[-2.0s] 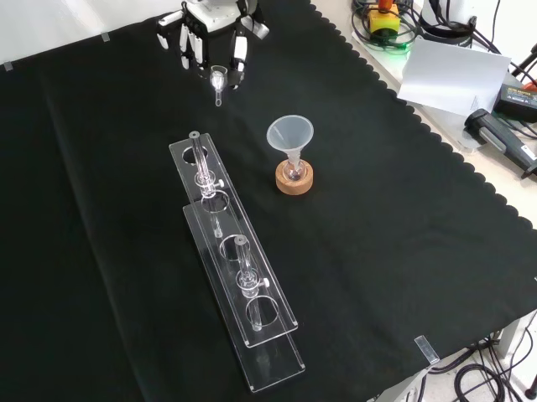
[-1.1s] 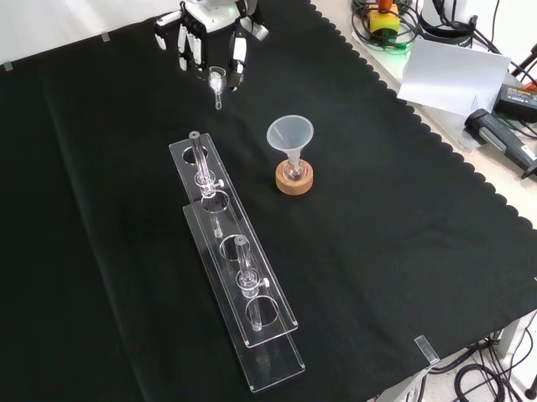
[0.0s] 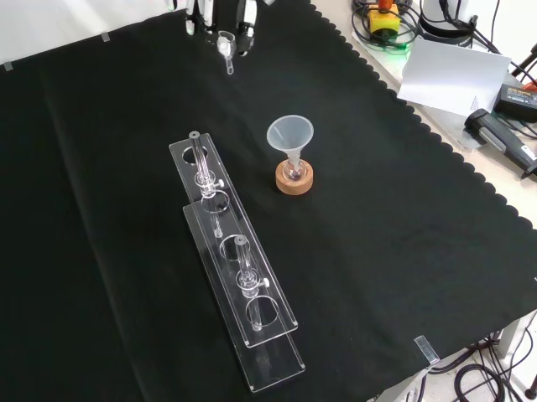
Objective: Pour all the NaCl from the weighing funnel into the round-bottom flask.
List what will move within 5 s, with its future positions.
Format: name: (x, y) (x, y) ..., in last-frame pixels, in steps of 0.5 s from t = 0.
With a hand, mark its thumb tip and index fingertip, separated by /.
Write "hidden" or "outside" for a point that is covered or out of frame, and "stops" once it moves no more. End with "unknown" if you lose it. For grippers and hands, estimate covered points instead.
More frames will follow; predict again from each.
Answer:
glass weighing funnel: (227, 49) (237, 53) (247, 58) (256, 64) (262, 72) (268, 78) (271, 83) (270, 85) stops
five-fingered robot hand: (243, 52)/(211, 40) (253, 56)/(222, 45) (263, 60)/(232, 50) (271, 64)/(240, 57) (277, 70)/(245, 65) (282, 75)/(251, 72) (285, 80)/(255, 78) (284, 82)/(253, 81) (284, 83)/(254, 82) stops

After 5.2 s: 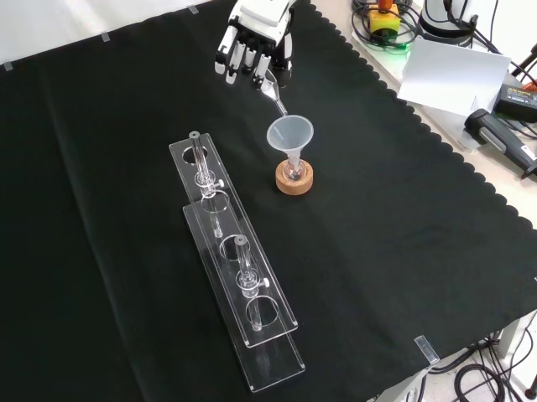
glass weighing funnel: (271, 89) (272, 91) (273, 94) (275, 96) (271, 95) (266, 94) (258, 93) (250, 91) (246, 89) (253, 88) (261, 87)
five-fingered robot hand: (283, 84)/(257, 85) (282, 83)/(258, 88) (282, 84)/(260, 91) (282, 84)/(264, 95) (278, 84)/(262, 95) (272, 83)/(258, 94) (264, 81)/(251, 92) (256, 80)/(243, 90) (251, 79)/(239, 87) (258, 78)/(245, 85) (266, 77)/(252, 83)

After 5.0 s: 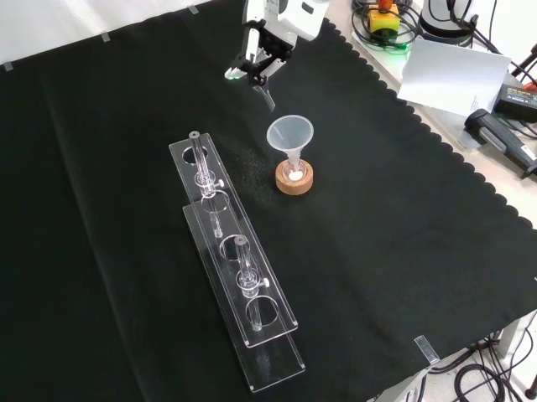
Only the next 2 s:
glass weighing funnel: (261, 87) (252, 87) (244, 87) (243, 89) (247, 96)
five-fingered robot hand: (266, 77)/(252, 83) (260, 76)/(242, 80) (255, 75)/(233, 77) (257, 79)/(232, 79) (262, 90)/(236, 87)

